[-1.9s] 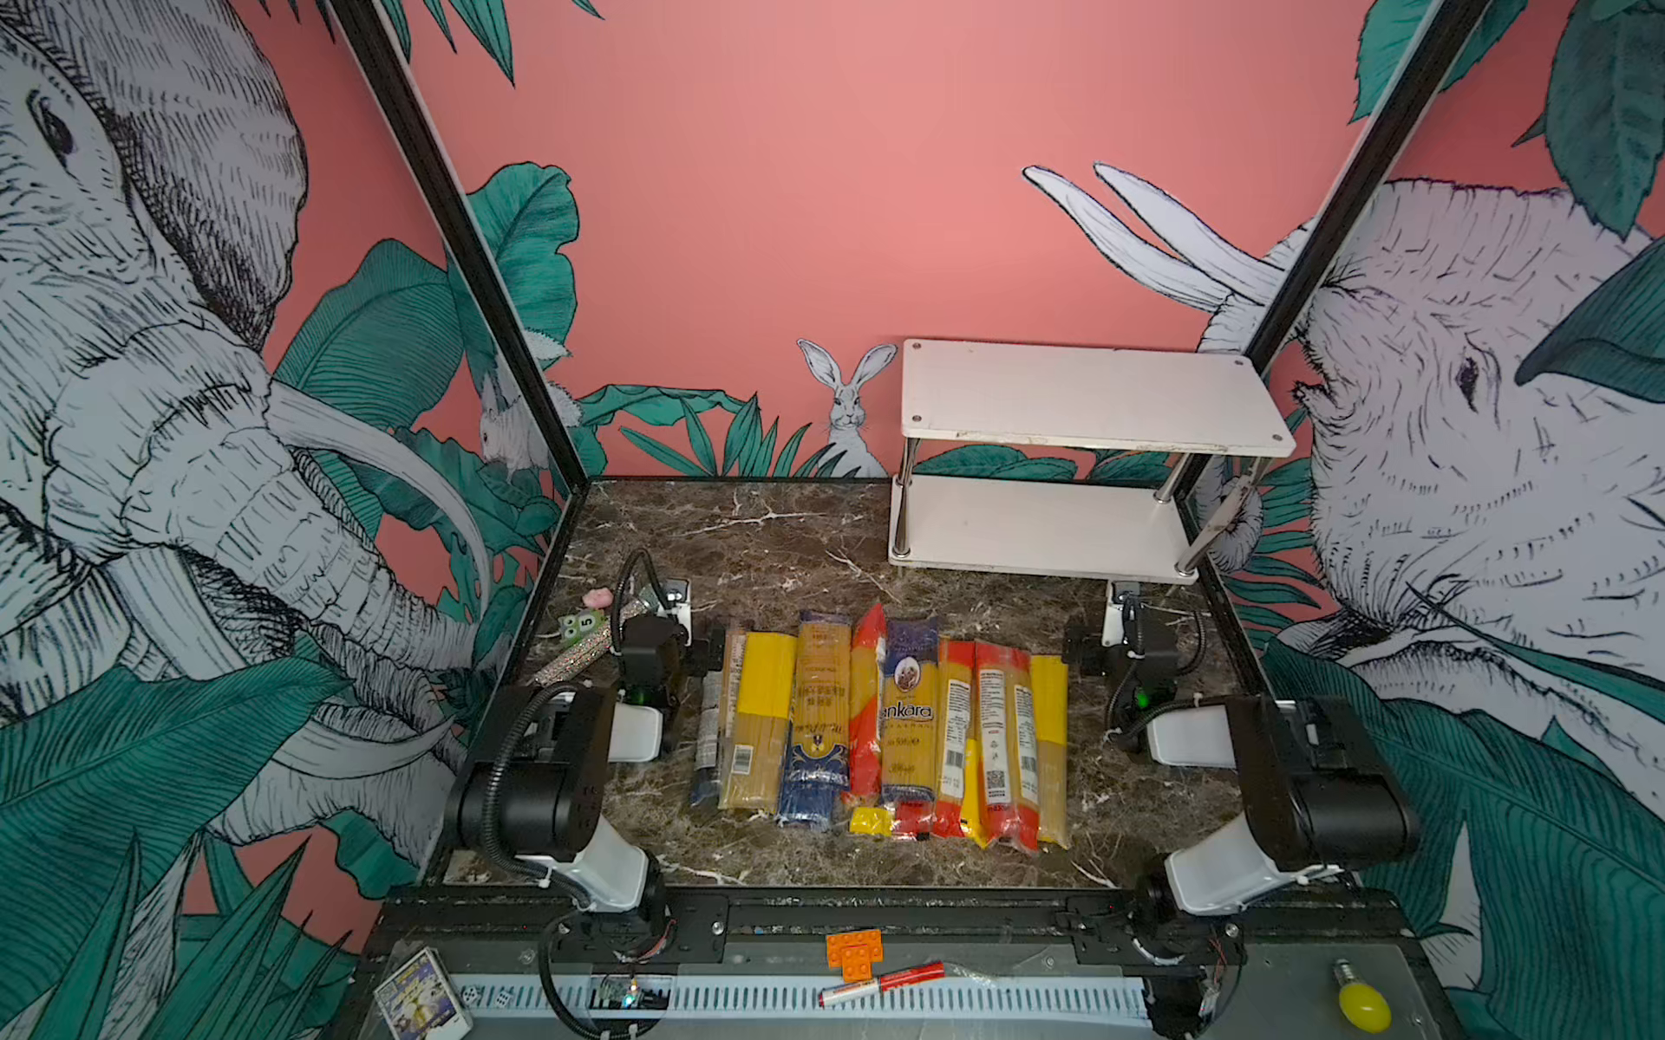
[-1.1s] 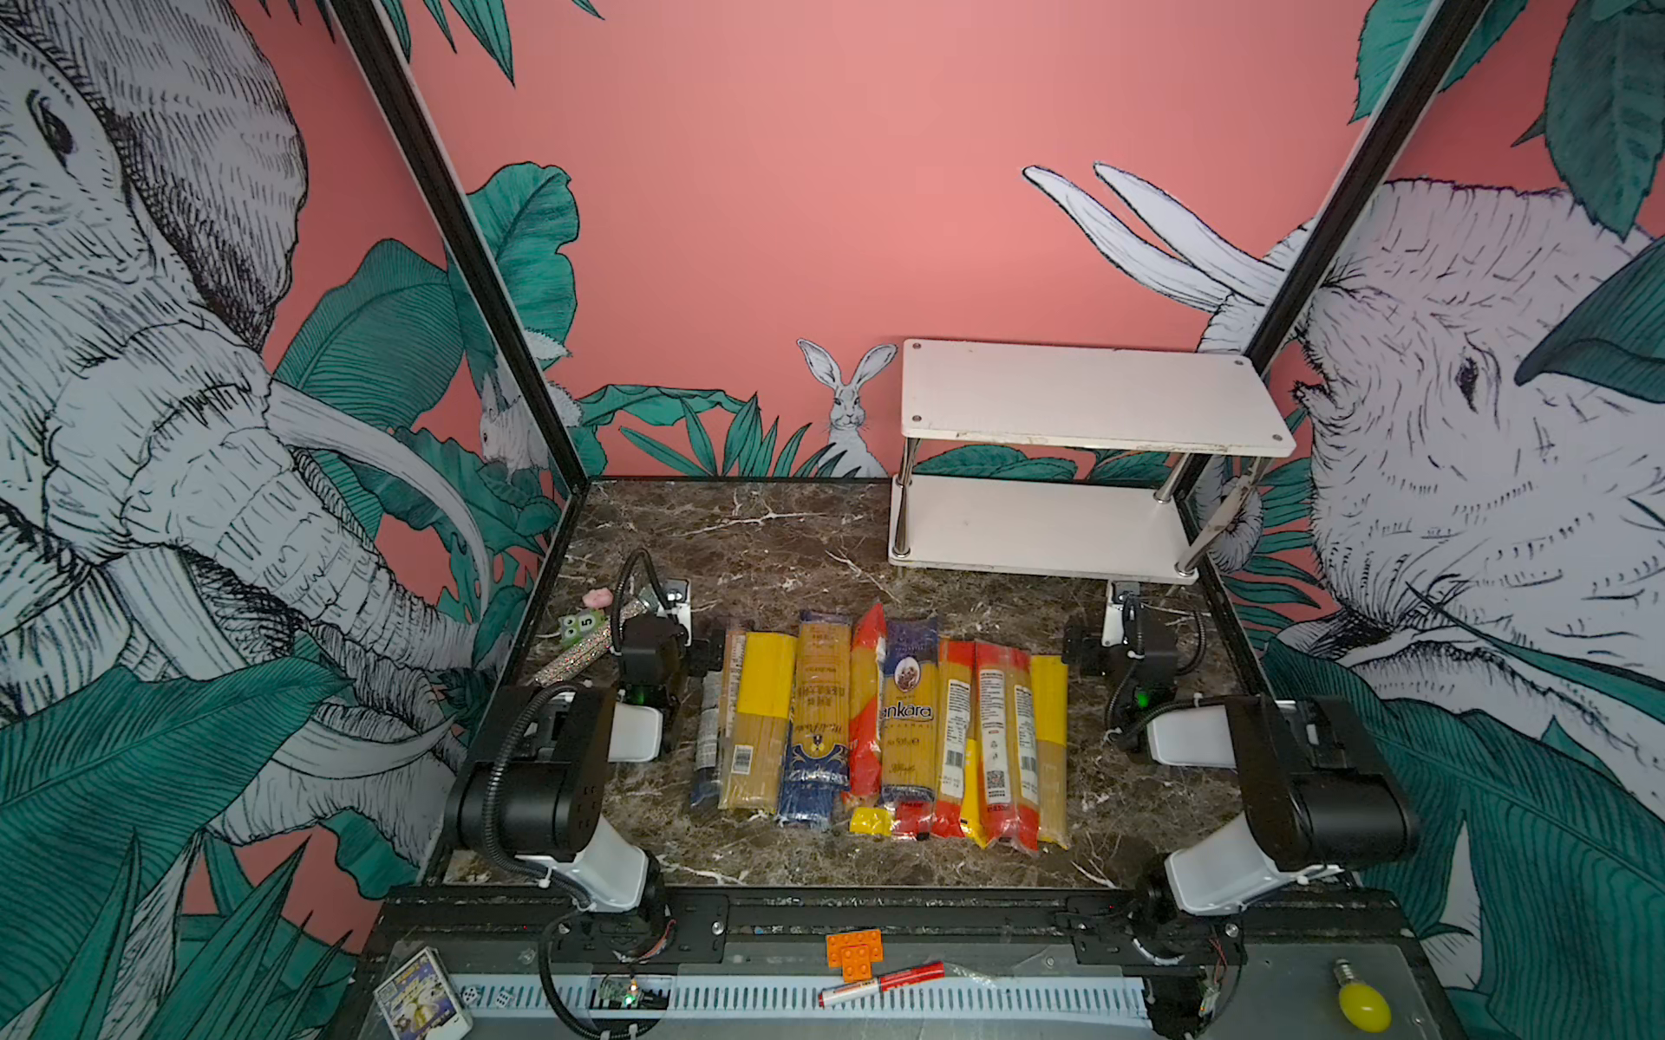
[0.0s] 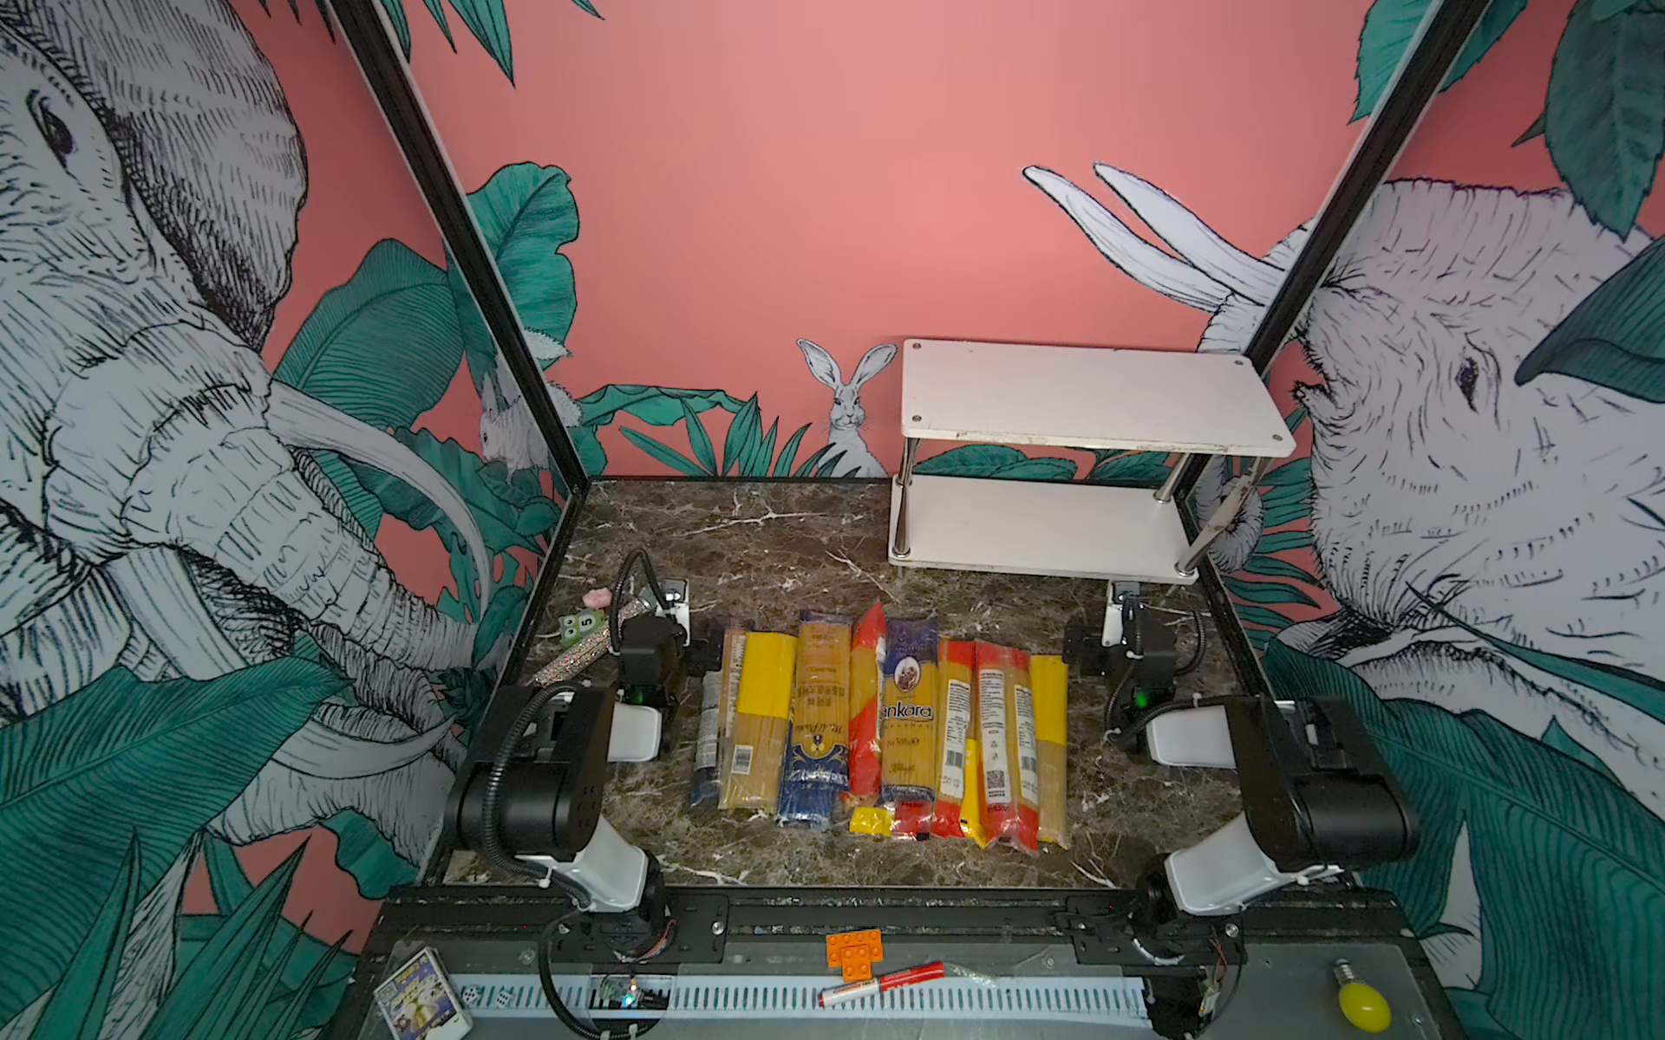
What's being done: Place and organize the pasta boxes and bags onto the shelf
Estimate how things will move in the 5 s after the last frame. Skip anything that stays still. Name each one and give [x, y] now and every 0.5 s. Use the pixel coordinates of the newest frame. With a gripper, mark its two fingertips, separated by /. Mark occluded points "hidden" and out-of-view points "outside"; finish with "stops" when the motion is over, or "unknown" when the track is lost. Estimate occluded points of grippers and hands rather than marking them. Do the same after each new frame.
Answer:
red spaghetti bag: [1004, 746] [1004, 746] [1004, 746] [1004, 746] [1004, 746] [1004, 746] [1008, 744] [1016, 750] [1017, 746] [1020, 650] [1059, 475]
robot's left gripper: [651, 617]/[712, 622] [654, 595]/[709, 601] [658, 563]/[720, 565] [729, 611]/[800, 628] [825, 652]/[892, 692] [839, 639]/[905, 682] [808, 605]/[875, 637] [803, 598]/[870, 627] [770, 598]/[842, 621] [747, 601]/[821, 624] [733, 537]/[810, 557]
robot's right gripper: [1072, 617]/[1133, 620] [1081, 601]/[1150, 607] [1102, 635]/[1173, 655] [1069, 708]/[1133, 725] [1036, 769]/[1100, 781] [986, 775]/[1051, 781] [995, 783]/[1033, 786] [1013, 784]/[1032, 786] [1012, 779]/[1027, 781] [1015, 692]/[1030, 692] [1051, 516]/[1067, 514]

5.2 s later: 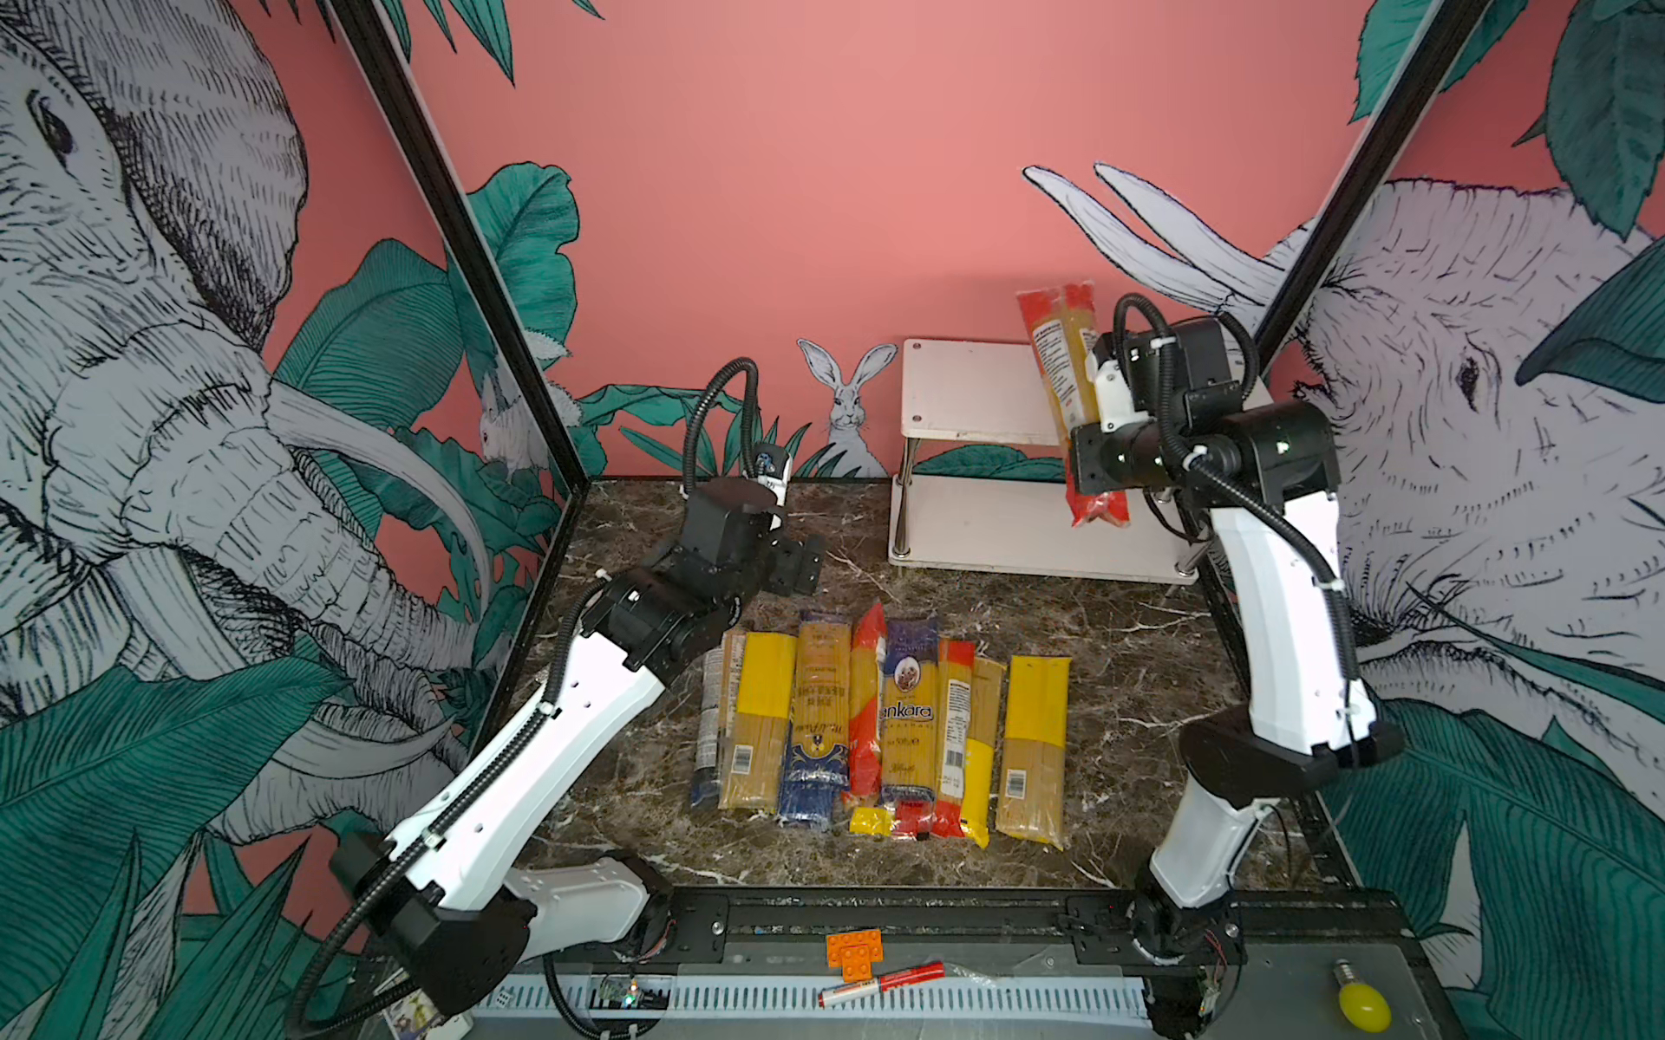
red spaghetti bag: [1074, 406] [1196, 341] [1244, 336] [1246, 354] hidden hidden hidden [1267, 416] stops
robot's left gripper: [738, 515]/[813, 535] [774, 472]/[844, 496] [798, 453]/[865, 472] [814, 443]/[880, 462] [826, 446]/[890, 464] [826, 446]/[890, 463] [820, 445]/[886, 462] [799, 466]/[866, 484] [778, 529]/[843, 550] [824, 628]/[884, 664] [843, 695]/[904, 744]
robot's right gripper: [1074, 455]/[1090, 453] [1190, 391]/[1209, 389] [1239, 390]/[1257, 387] [1257, 411]/[1275, 406] [1254, 414]/[1286, 407] [1256, 400]/[1316, 391] [1247, 414]/[1339, 404] [1220, 440]/[1316, 446] [1103, 593]/[1182, 605] [1032, 741]/[1103, 754] [1023, 778]/[1091, 793]

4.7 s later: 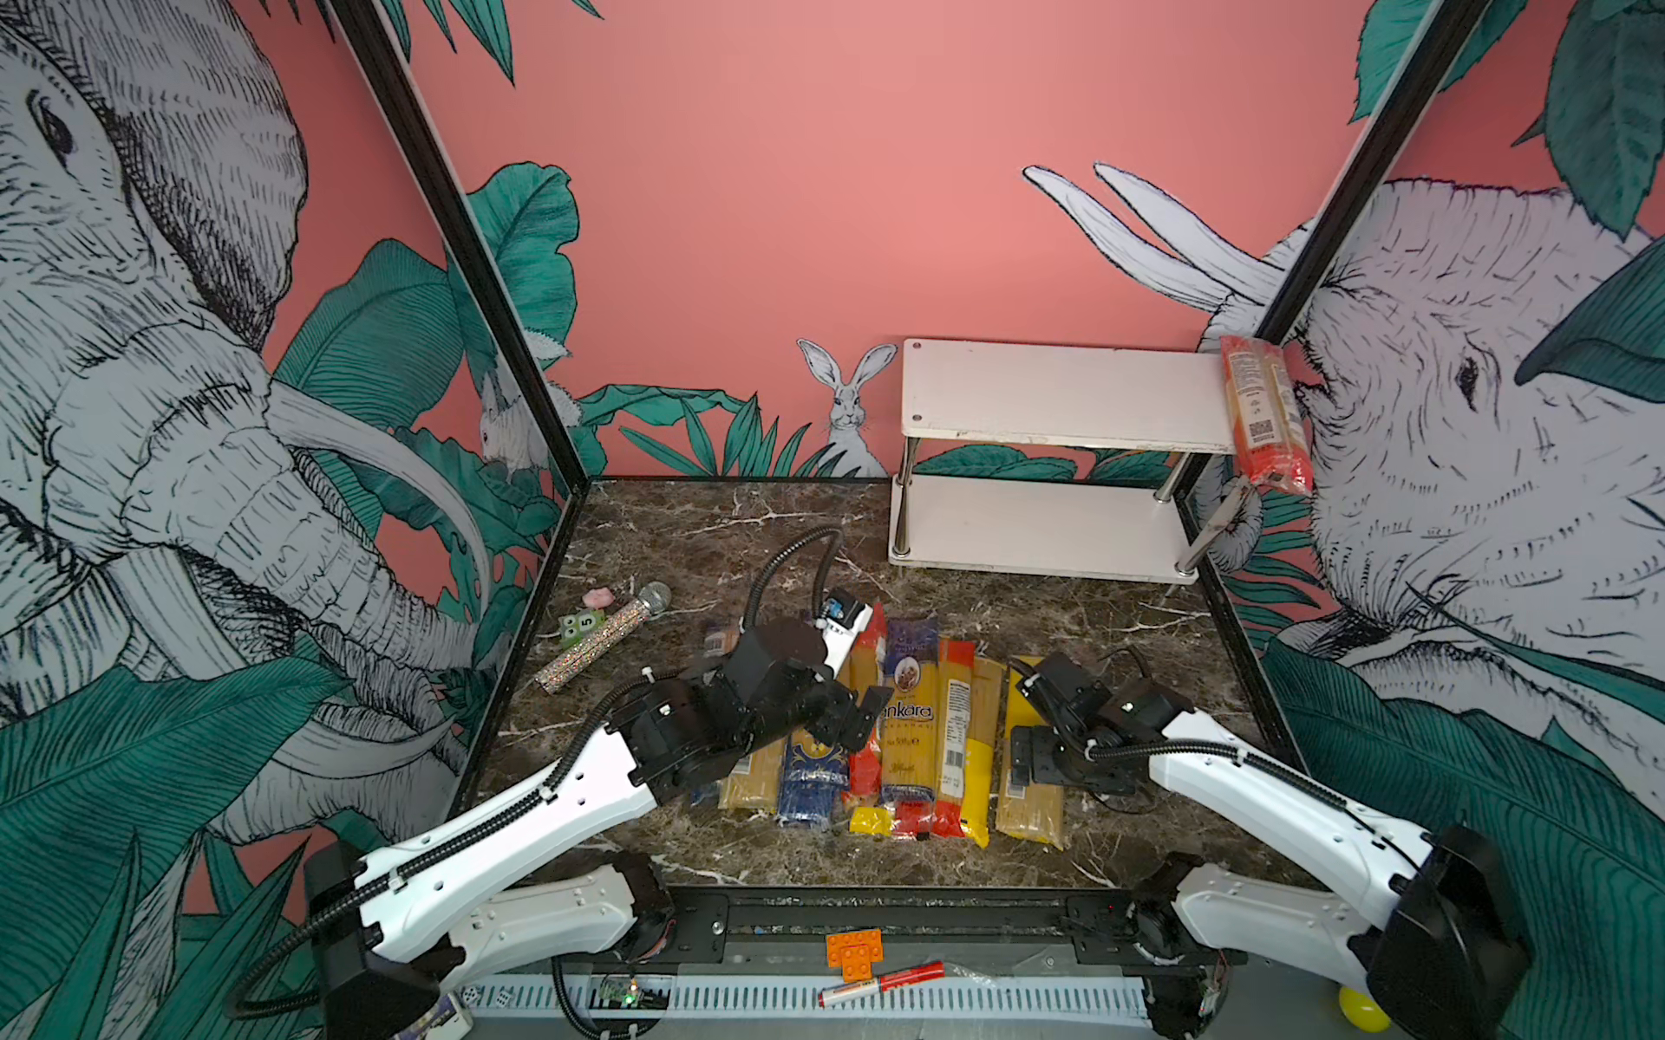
yellow spaghetti bag: [1033, 749] [1033, 749] [1035, 747] [1041, 751] [1047, 741] [1039, 650] [1054, 509] [1095, 399] [1147, 391] [1168, 387] [1173, 384]
robot's left gripper: [828, 652]/[890, 693] [840, 702]/[902, 752] [820, 701]/[886, 746] [787, 691]/[858, 732] [787, 665]/[859, 704] [792, 623]/[867, 663] [799, 556]/[875, 593] [841, 504]/[909, 542] [888, 469]/[951, 503] [921, 449]/[980, 477] [907, 443]/[966, 468]
robot's right gripper: [1021, 765]/[1091, 775] [1013, 777]/[1080, 791] [1001, 791]/[1064, 802] [1021, 794]/[1042, 798] [1033, 788]/[1054, 792] [1029, 707]/[1051, 708] [1052, 562]/[1076, 561] [1077, 446]/[1101, 447] [1130, 425]/[1154, 428] [1146, 429]/[1169, 433] [1149, 426]/[1173, 430]

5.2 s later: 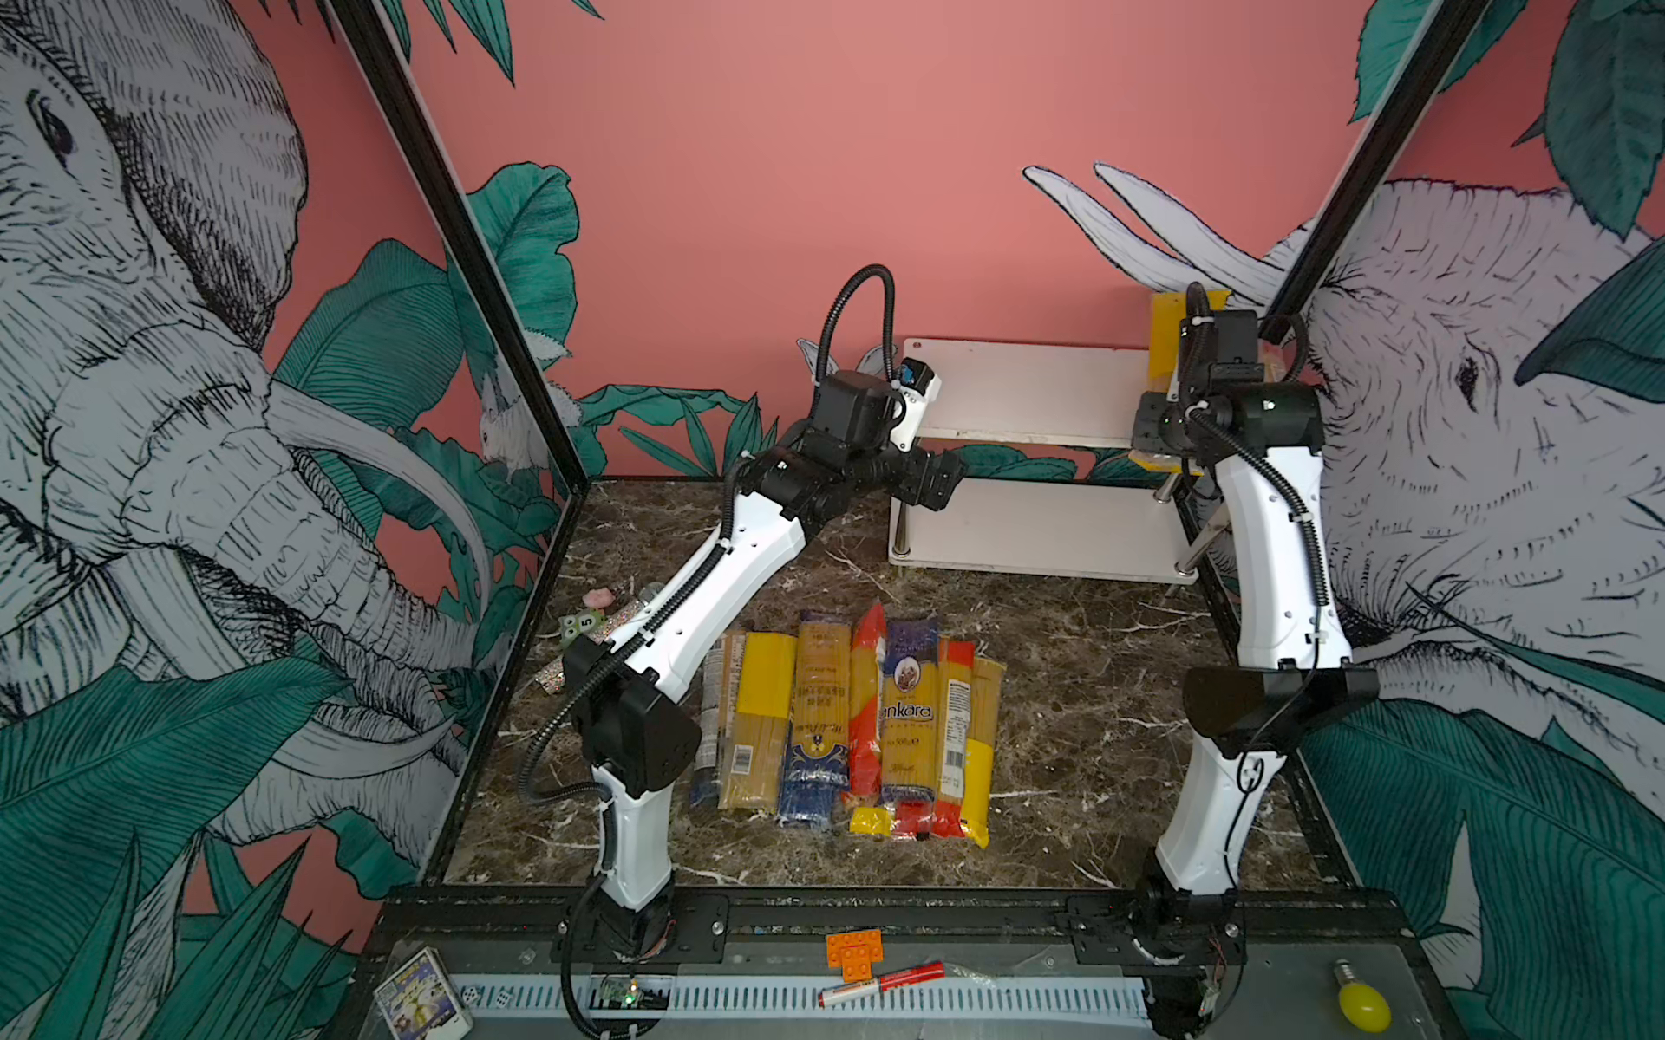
robot's left gripper: [907, 443]/[966, 467] [910, 427]/[971, 451] [909, 434]/[969, 458] [908, 435]/[968, 458] [897, 446]/[958, 469] [868, 466]/[931, 490] [813, 547]/[877, 567] [755, 659]/[823, 673] [698, 710]/[770, 716] [710, 700]/[783, 708] [705, 692]/[780, 700]
robot's right gripper: [1152, 425]/[1176, 429] [1163, 409]/[1198, 414] [1172, 409]/[1207, 415] [1166, 413]/[1212, 419] [1142, 400]/[1218, 412] [1146, 417]/[1228, 430] [1032, 574]/[1104, 577] [930, 684]/[996, 674] [901, 756]/[965, 733] [883, 765]/[944, 740] [948, 749]/[1007, 729]

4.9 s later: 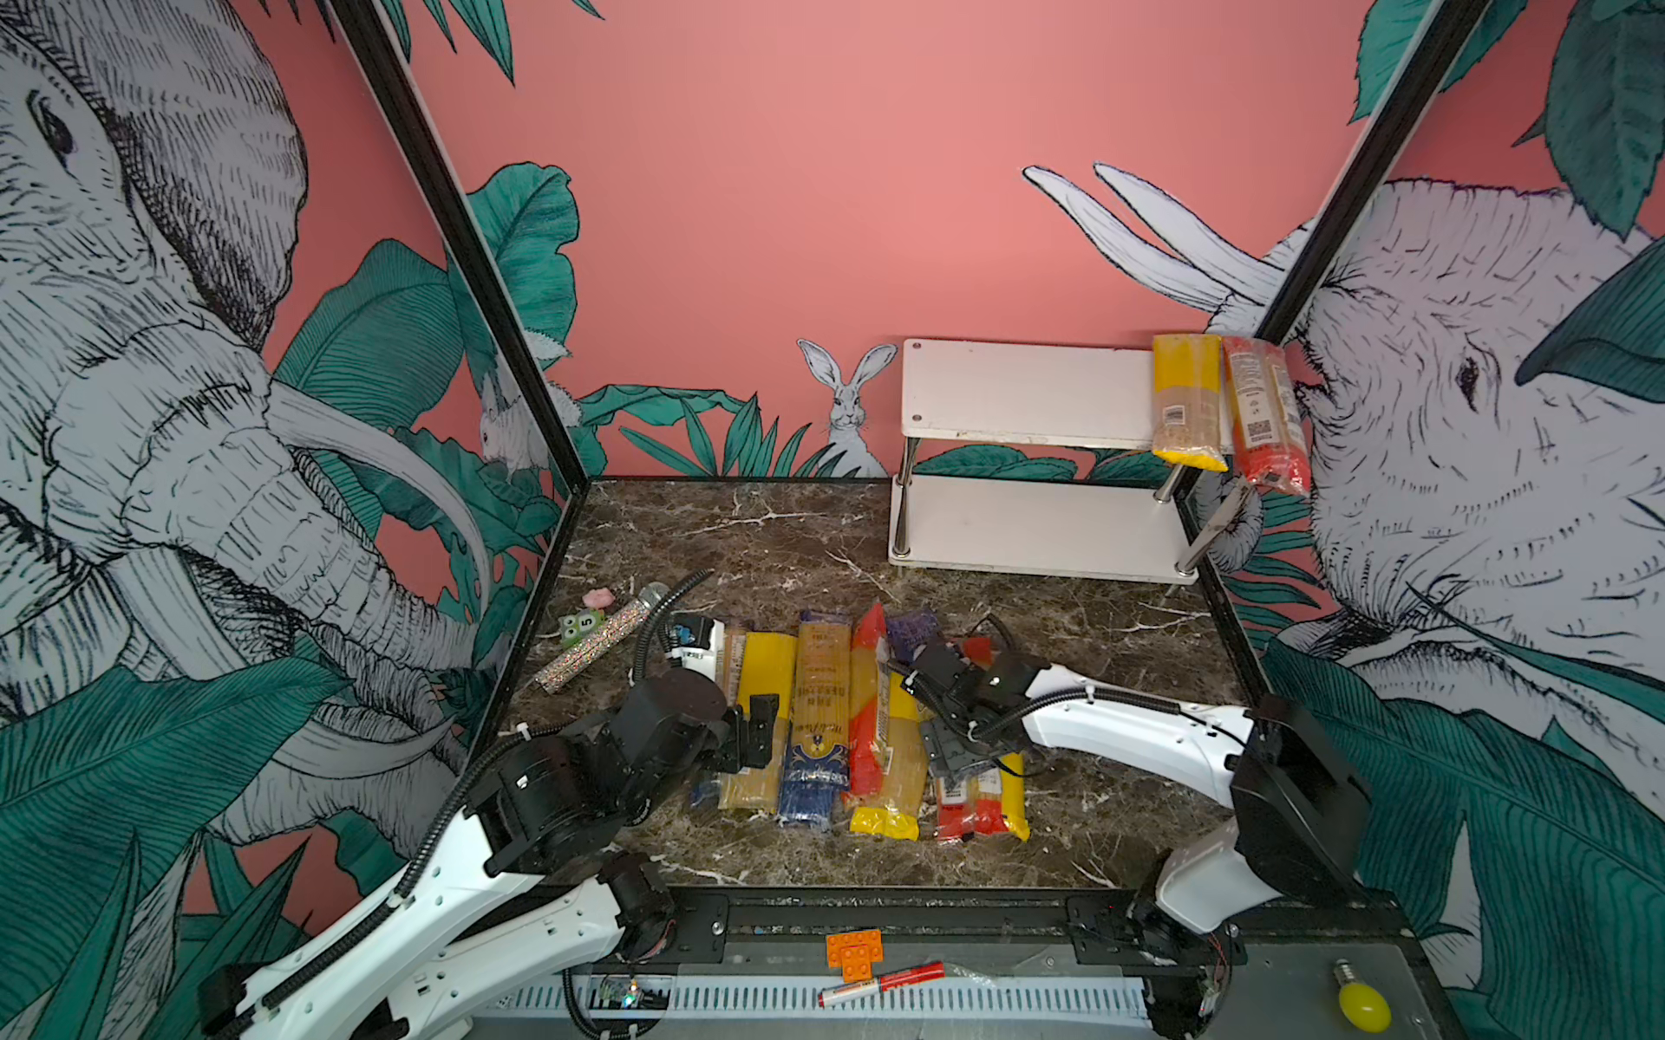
blue Ankara spaghetti bag: [931, 707] [936, 700] [949, 675] [963, 646] [1003, 579] [1050, 435] [1117, 379] [1130, 372] [1121, 390] stops
robot's left gripper: [703, 693]/[778, 701] [707, 686]/[782, 696] [700, 682]/[776, 691] [701, 675]/[778, 684] [756, 616]/[834, 635] [817, 504]/[893, 528] [829, 471]/[899, 502] [820, 467]/[886, 492] [820, 470]/[885, 493] [804, 477]/[872, 500] [790, 527]/[856, 545]
robot's right gripper: [942, 751]/[1002, 733] [935, 749]/[987, 728] [946, 738]/[963, 731] [970, 729]/[988, 723] [1013, 649]/[1034, 642] [1032, 497]/[1055, 494] [1077, 423]/[1099, 426] [1093, 425]/[1114, 429] [1093, 409]/[1135, 416] [1095, 394]/[1160, 406] [1085, 475]/[1156, 483]

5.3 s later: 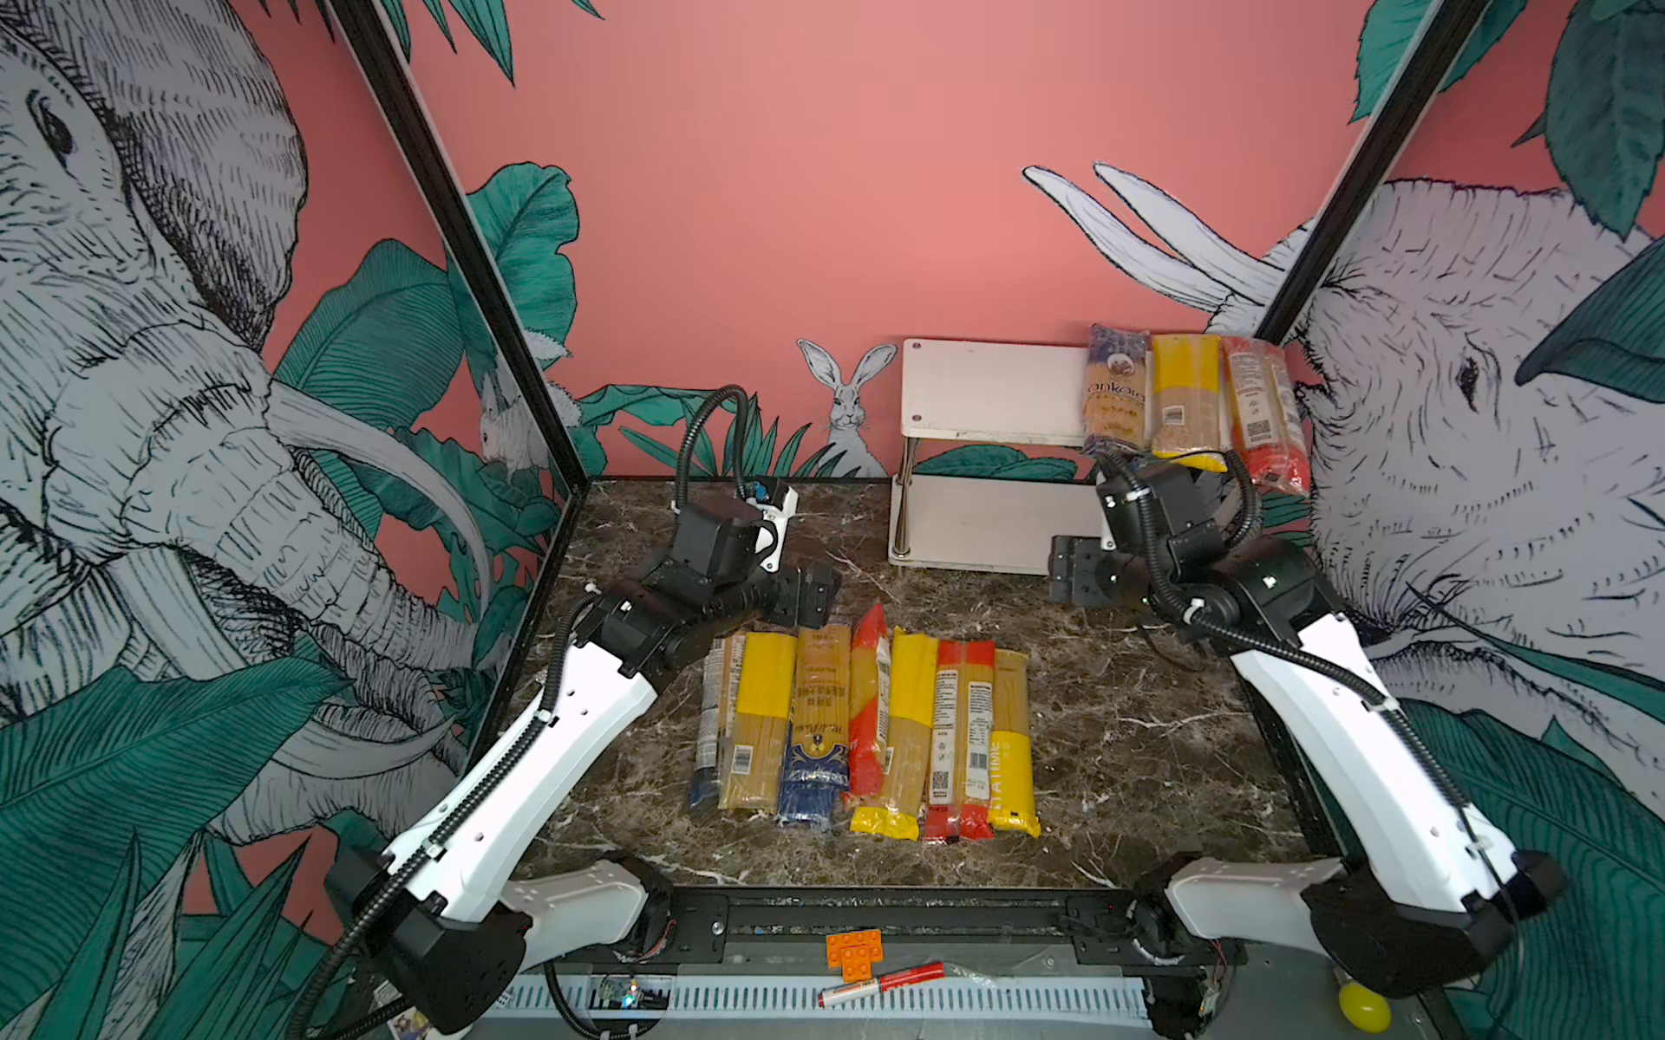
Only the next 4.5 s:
red spaghetti bag with white labels: [960, 738] [960, 738] [960, 738] [960, 738] [960, 738] [960, 738] [960, 738] [966, 732] [976, 714] [989, 685]
robot's left gripper: [771, 567]/[838, 579] [760, 688]/[829, 697] [778, 747]/[847, 758] [772, 742]/[841, 750] [771, 683]/[843, 701] [739, 634]/[812, 657] [730, 636]/[803, 663] [732, 632]/[806, 659] [746, 602]/[819, 630] [735, 596]/[811, 621]
robot's right gripper: [1049, 560]/[1116, 565] [1026, 657]/[1101, 659] [1035, 705]/[1111, 704] [1032, 766]/[1107, 762] [969, 788]/[1039, 783] [922, 786]/[990, 779] [929, 794]/[991, 788] [961, 783]/[979, 782] [974, 752]/[988, 752] [989, 731]/[1002, 732]

